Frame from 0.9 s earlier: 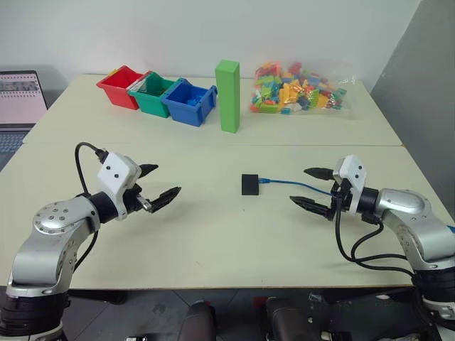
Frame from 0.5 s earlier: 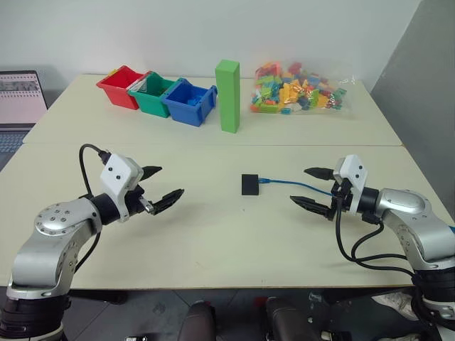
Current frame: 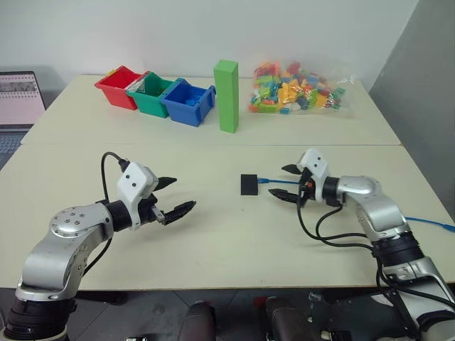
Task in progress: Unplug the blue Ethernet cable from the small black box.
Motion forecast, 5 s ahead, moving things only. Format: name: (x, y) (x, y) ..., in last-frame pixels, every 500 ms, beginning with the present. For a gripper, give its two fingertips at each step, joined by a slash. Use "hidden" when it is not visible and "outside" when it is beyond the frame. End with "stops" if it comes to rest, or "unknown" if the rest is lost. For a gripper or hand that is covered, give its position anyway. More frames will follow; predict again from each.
small black box: (250, 185) (250, 185) (236, 188) (223, 191) (212, 194) (211, 200) (210, 206) (209, 211) (208, 214) (208, 216) (208, 221)
blue Ethernet cable: (358, 205) (358, 205) (344, 203) (331, 202) (320, 201) (320, 204) (320, 206) (320, 208) (319, 210) stops
left gripper: (177, 179)/(196, 202) (195, 194)/(210, 221) (202, 193)/(213, 213) (210, 191)/(215, 204) (215, 190)/(217, 198) (214, 196)/(215, 203) (213, 203)/(214, 209) (213, 208)/(213, 215) (212, 211)/(212, 218) (211, 212)/(211, 219) (211, 217)/(211, 223)
right gripper: (282, 168)/(268, 190) (268, 174)/(262, 188) (255, 175)/(252, 186) (241, 177)/(241, 185) (230, 178)/(232, 183) (230, 184)/(230, 195) (230, 190)/(228, 208) (230, 196)/(225, 217) (227, 198)/(221, 218) (225, 204)/(222, 213) (224, 210)/(223, 216)

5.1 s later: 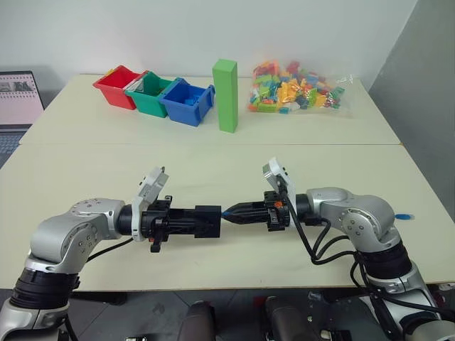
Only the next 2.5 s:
small black box: (208, 222) (196, 214) (195, 198) (184, 180) (169, 167) (163, 162)
blue Ethernet cable: (318, 212) (344, 207) (361, 196) (365, 197) stops
left gripper: (210, 218)/(210, 224) (200, 210)/(200, 216) (197, 194)/(199, 200) (183, 176)/(190, 181) (162, 164)/(176, 168) (147, 163)/(172, 170)
right gripper: (224, 212)/(223, 217) (257, 186)/(257, 190) (281, 136)/(273, 140) (278, 139)/(256, 147) (250, 161)/(233, 182) (238, 170)/(223, 196)

